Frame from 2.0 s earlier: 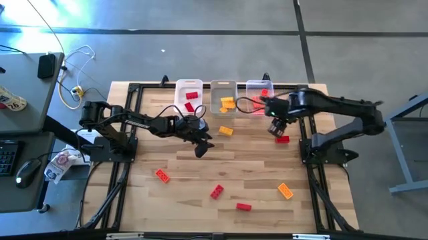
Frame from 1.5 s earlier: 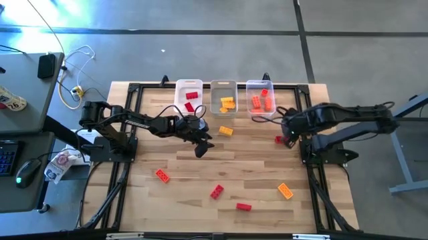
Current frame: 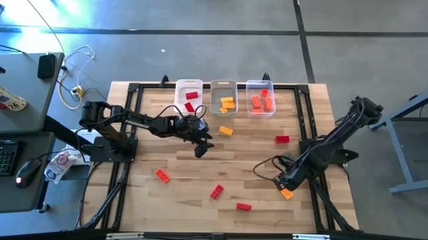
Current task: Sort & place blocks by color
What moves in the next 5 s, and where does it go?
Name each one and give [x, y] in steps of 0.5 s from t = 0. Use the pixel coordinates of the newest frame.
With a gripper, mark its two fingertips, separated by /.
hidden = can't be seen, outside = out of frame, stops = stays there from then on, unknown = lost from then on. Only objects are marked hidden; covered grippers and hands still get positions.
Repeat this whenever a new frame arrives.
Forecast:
light orange brick: [286, 191] hidden hidden hidden hidden hidden [244, 129] [235, 105] [229, 96] [229, 92] [226, 93]
robot's left gripper: [212, 139]/[214, 146] [212, 138]/[214, 145] [212, 138]/[214, 145] [212, 137]/[214, 145] [212, 137]/[214, 145] [212, 136]/[214, 144] [209, 138]/[211, 146] [204, 149]/[205, 157] [201, 150]/[202, 158] [204, 151]/[205, 158] [204, 156]/[205, 164]
robot's right gripper: [282, 182]/[288, 178] [282, 191]/[289, 187] [282, 192]/[289, 188] [283, 192]/[289, 187] [282, 189]/[285, 186] [262, 164]/[265, 161] [241, 133]/[244, 130] [233, 106]/[235, 102] [226, 96]/[229, 93] [225, 95]/[229, 92] [221, 93]/[225, 88]

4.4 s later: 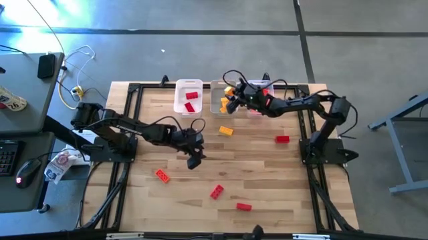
robot's left gripper: [204, 150]/[206, 157] [204, 155]/[205, 163] [212, 162]/[211, 171] [209, 157]/[211, 165] [211, 163]/[215, 171] [209, 166]/[213, 175] [213, 172]/[218, 180] [216, 179]/[222, 187] [216, 183]/[221, 191] [214, 188]/[219, 196] [212, 186]/[215, 192]
robot's right gripper: [226, 95]/[229, 92] [222, 93]/[226, 89] [219, 88]/[223, 83] [219, 78]/[224, 73] [226, 76]/[231, 71] [231, 75]/[236, 69] [231, 76]/[237, 70] [232, 76]/[237, 71] [233, 77]/[238, 71] [233, 78]/[238, 73] [233, 83]/[238, 77]

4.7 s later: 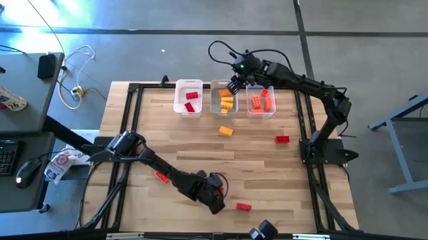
red brick: [217, 192] hidden hidden hidden hidden hidden hidden [193, 95] stops
robot's left gripper: [214, 188]/[219, 195] [212, 186]/[213, 191] [206, 174]/[208, 179] [189, 136]/[192, 140] [181, 110]/[184, 114] [183, 97]/[187, 100] [185, 95]/[189, 98] [185, 97]/[189, 101] [184, 96]/[189, 102] [181, 90]/[186, 96] [173, 89]/[178, 96]
robot's right gripper: [233, 78]/[238, 73] [234, 86]/[239, 80] [236, 98]/[239, 92] [236, 103]/[238, 97] [235, 104]/[237, 97] [231, 104]/[234, 98] [228, 113]/[230, 106] [228, 124]/[229, 118] [226, 130]/[227, 123] [224, 134]/[226, 126] [227, 136]/[229, 128]

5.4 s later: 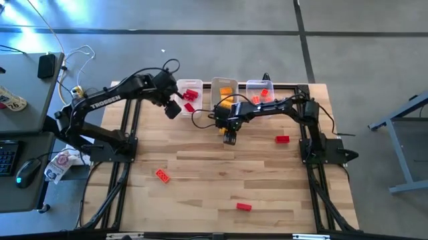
yellow brick: [226, 131] [226, 131] [227, 131] hidden hidden hidden hidden [219, 103] [217, 109] stops
robot's left gripper: [169, 100]/[175, 106] [168, 103]/[173, 110] [168, 103]/[173, 109] [168, 105]/[173, 112] [170, 113]/[173, 120] [173, 119]/[175, 128] [175, 130]/[176, 139] [172, 140]/[172, 149] [170, 146]/[168, 155] [166, 158]/[162, 168] [163, 170]/[159, 179]
robot's right gripper: [228, 135]/[229, 130] [228, 135]/[229, 131] [230, 136]/[231, 131] [226, 133]/[226, 128] [222, 109]/[223, 104] [225, 103]/[227, 99] [224, 107]/[225, 102] [224, 106]/[227, 98] [225, 104]/[228, 96] [226, 100]/[229, 92] [225, 100]/[229, 92]

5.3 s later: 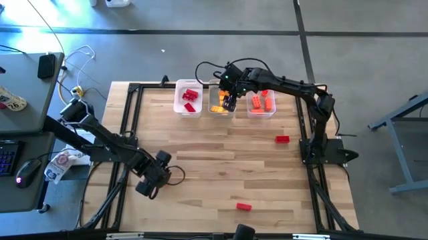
red-orange brick: hidden hidden hidden hidden [199, 153] [212, 146] [218, 144] [223, 143] [225, 143] [226, 141] [227, 139]
robot's left gripper: [164, 173]/[159, 181] [164, 171]/[159, 179] [162, 172]/[160, 177] [172, 166]/[171, 171] [191, 154]/[189, 159] [213, 145]/[212, 150] [223, 145]/[221, 149] [226, 144]/[224, 148] [228, 144]/[225, 148] [229, 142]/[225, 148] [227, 129]/[226, 138]
robot's right gripper: [225, 100]/[229, 92] [225, 100]/[228, 92] [226, 108]/[229, 100] [230, 116]/[231, 107] [239, 124]/[237, 114] [240, 140]/[235, 130] [233, 144]/[227, 134] [230, 149]/[223, 139] [227, 148]/[222, 140] [226, 146]/[223, 142] [231, 136]/[229, 133]

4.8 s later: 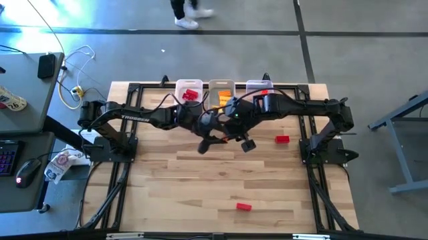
red-orange brick: [227, 139] hidden hidden hidden hidden hidden hidden [258, 97] [258, 97] hidden [260, 97]
robot's left gripper: [229, 133]/[227, 141] [222, 128]/[222, 138] [208, 129]/[209, 138] [199, 125]/[202, 133] [195, 126]/[198, 135] [195, 128]/[198, 137] stops
robot's right gripper: [228, 140]/[226, 137] [236, 127]/[235, 123] [244, 113]/[245, 109] [249, 103]/[250, 100] [256, 91]/[259, 89] [260, 90]/[263, 88] [260, 95]/[263, 93] [261, 100]/[265, 94] [265, 108]/[269, 101] [269, 121]/[272, 115] [278, 132]/[280, 125]

